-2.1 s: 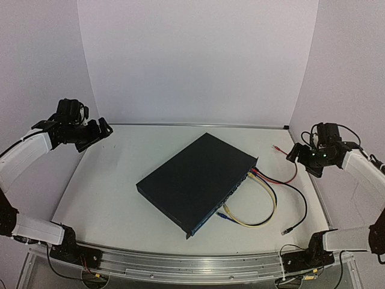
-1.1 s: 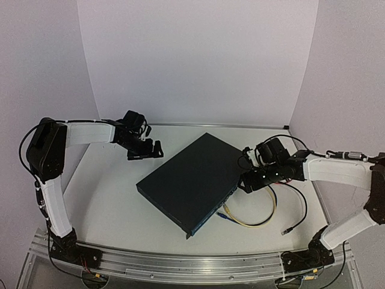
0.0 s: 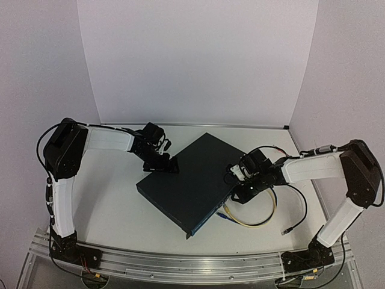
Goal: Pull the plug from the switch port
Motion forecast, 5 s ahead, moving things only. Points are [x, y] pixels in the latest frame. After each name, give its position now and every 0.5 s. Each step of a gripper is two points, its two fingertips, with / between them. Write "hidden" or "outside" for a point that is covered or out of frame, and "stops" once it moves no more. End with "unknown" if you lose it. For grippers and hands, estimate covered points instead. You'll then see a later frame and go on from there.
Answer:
robot's right gripper: [232, 198]/[239, 194] [232, 194]/[236, 191] [231, 194]/[235, 191] [231, 194]/[233, 192] [232, 193]/[233, 193] [232, 193]/[233, 193] [233, 195]/[234, 194] [240, 201]/[242, 200] [236, 194]/[241, 191] [233, 196]/[238, 192] [231, 195]/[235, 192]

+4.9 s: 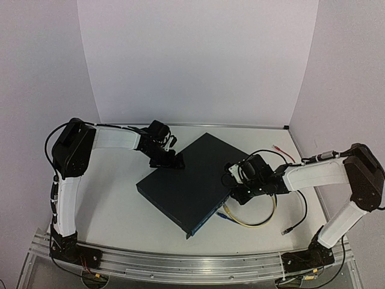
silver transceiver module: [229, 194] [229, 194] [229, 194] [229, 194] [232, 195] [242, 195] [251, 203] stops
robot's left gripper: [164, 167]/[183, 168] [165, 166]/[183, 168] [166, 165]/[184, 167] [166, 165]/[184, 166] [166, 164]/[184, 166] [167, 164]/[185, 165] [167, 164]/[185, 165] [167, 164]/[185, 165] [167, 163]/[185, 164] [169, 157]/[187, 159] [172, 156]/[190, 157]
robot's right gripper: [231, 195]/[235, 192] [231, 196]/[235, 193] [231, 195]/[233, 193] [231, 194]/[232, 194] [237, 198]/[238, 198] [248, 198]/[249, 197] [254, 208]/[255, 207] [249, 204]/[266, 198] [252, 185]/[270, 181] [247, 184]/[259, 180] [245, 179]/[251, 177]

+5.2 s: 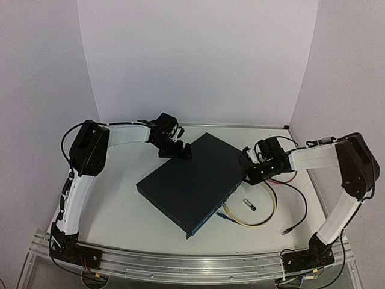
robot's right gripper: [244, 179]/[250, 176] [243, 180]/[248, 178] [243, 180]/[247, 178] [243, 180]/[245, 178] [243, 180]/[245, 178] [244, 179]/[245, 178] [244, 179]/[245, 179] [247, 181]/[248, 181] [252, 182]/[257, 181] [244, 178]/[251, 175] [245, 182]/[250, 179]

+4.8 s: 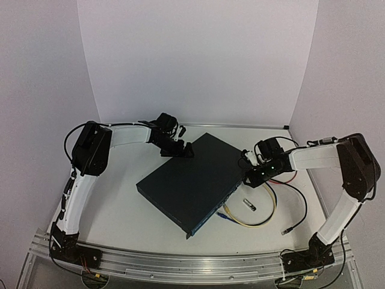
silver transceiver module: [240, 181] [240, 181] [240, 181] [240, 181] [240, 181] [241, 182] [241, 182] [242, 183] [242, 183] [243, 184] [261, 187]
robot's right gripper: [244, 182]/[250, 178] [244, 181]/[249, 178] [243, 181]/[246, 178] [244, 180]/[244, 179] [244, 180]/[245, 179] [245, 181]/[245, 180] [246, 182]/[246, 181] [246, 183]/[247, 182] [246, 184]/[247, 183] [248, 185]/[248, 185] [267, 198]/[267, 198]

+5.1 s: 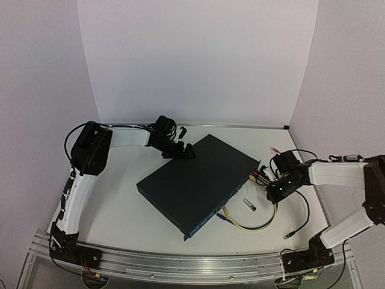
silver transceiver module: [263, 188] [263, 194] [247, 208] [245, 211] stops
robot's left gripper: [176, 157]/[192, 157] [177, 157]/[192, 157] [177, 157]/[192, 157] [176, 157]/[192, 157] [172, 152]/[189, 154] [172, 145]/[189, 148] [179, 143]/[196, 146] [182, 142]/[198, 145] stops
robot's right gripper: [268, 197]/[269, 197] [269, 200]/[269, 200] [251, 217]/[253, 215] [253, 186]/[273, 182] [263, 156]/[279, 155] [269, 145]/[276, 153] [263, 156]/[268, 167] [261, 164]/[264, 174] [258, 167]/[260, 177] [256, 169]/[258, 177] [255, 170]/[256, 176]

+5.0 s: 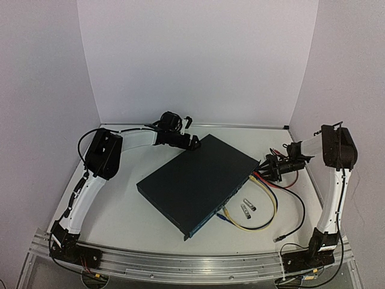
black ethernet cable: [287, 204] [287, 204] [285, 202] [278, 199] [278, 200] [278, 200] [279, 202] [279, 205] [278, 204] stops
robot's left gripper: [184, 142]/[199, 145] [184, 142]/[199, 145] [184, 142]/[199, 145] [184, 142]/[199, 145] [183, 142]/[199, 144] [184, 142]/[199, 144] [184, 142]/[200, 144] [183, 142]/[199, 143] [200, 133]/[218, 143] [233, 158]/[249, 176] [229, 168]/[244, 185]

